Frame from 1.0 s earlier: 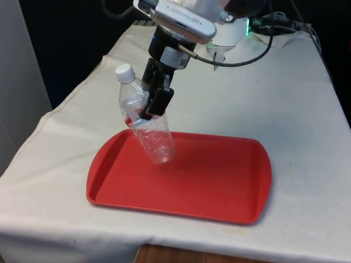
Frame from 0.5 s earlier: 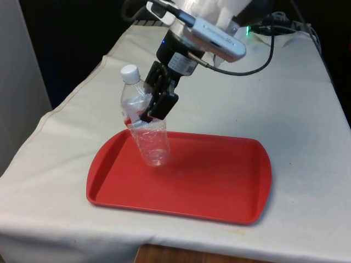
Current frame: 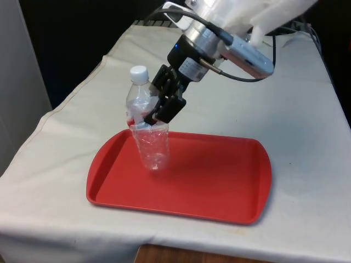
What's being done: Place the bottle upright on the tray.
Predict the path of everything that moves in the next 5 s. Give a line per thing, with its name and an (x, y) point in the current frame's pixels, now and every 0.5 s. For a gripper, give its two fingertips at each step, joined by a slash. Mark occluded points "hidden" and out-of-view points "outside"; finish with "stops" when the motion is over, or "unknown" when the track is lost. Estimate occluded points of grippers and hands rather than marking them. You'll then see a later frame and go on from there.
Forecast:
clear plastic bottle: (148, 122) (151, 124) (153, 124) (154, 125) (156, 127) (157, 129) (159, 131) stops
black gripper: (148, 122)/(145, 107) (151, 124)/(148, 109) (153, 124)/(150, 109) (155, 125)/(152, 110) (156, 127)/(154, 112) (157, 129)/(155, 114) (159, 130)/(156, 116) (159, 136)/(157, 112) (160, 139)/(158, 108) (159, 136)/(158, 106) (158, 127)/(157, 101)

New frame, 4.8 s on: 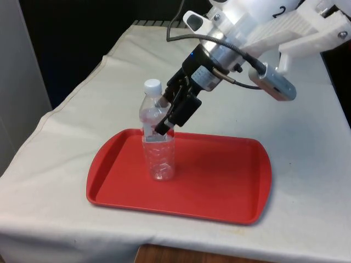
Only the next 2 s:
black gripper: (159, 131)/(157, 104) (158, 122)/(157, 97) (157, 111)/(157, 88) (155, 92)/(158, 71) (152, 73)/(157, 54)

